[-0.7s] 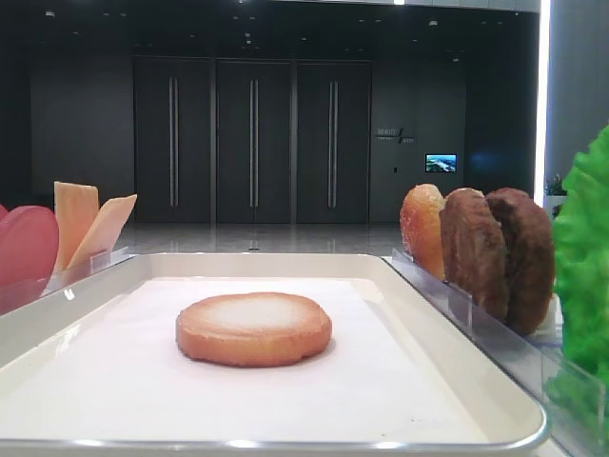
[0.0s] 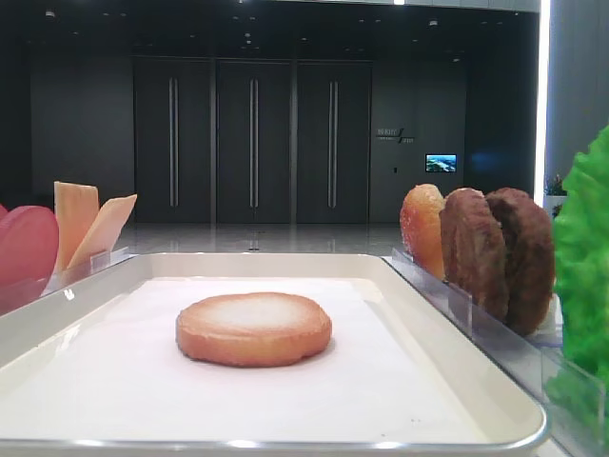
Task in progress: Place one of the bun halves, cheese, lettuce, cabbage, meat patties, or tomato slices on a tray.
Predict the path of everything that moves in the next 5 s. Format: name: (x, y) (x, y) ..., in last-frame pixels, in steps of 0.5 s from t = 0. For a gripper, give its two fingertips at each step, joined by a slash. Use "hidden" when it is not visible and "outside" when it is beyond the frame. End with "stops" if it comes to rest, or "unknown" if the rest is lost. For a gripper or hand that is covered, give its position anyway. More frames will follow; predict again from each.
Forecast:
green lettuce leaf: (590, 255) (590, 255) (590, 255) (590, 255) (590, 255) (590, 255) (496, 199) (390, 135) (258, 134) (155, 206) (178, 229)
robot's right gripper: outside outside outside outside (603, 79)/outside outside outside outside (236, 56)/(237, 57) (183, 143)/(184, 144) (220, 158)/(221, 158)

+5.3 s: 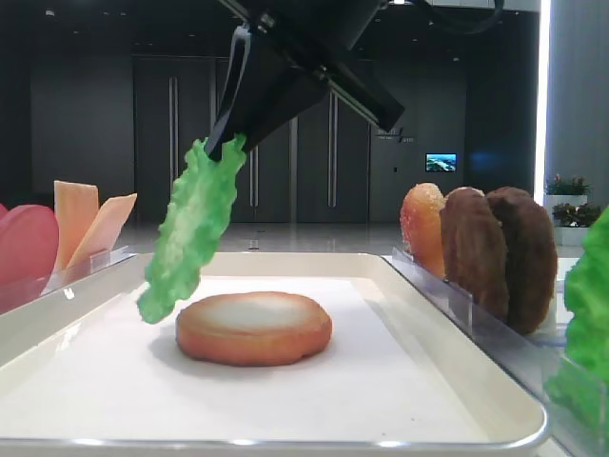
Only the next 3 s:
green lettuce leaf: (192, 228) (210, 242) (243, 307) (245, 312) stops
robot's right gripper: (224, 158)/(225, 158) (239, 167)/(244, 169) (357, 163)/(410, 167) (559, 75)/outside outside stops

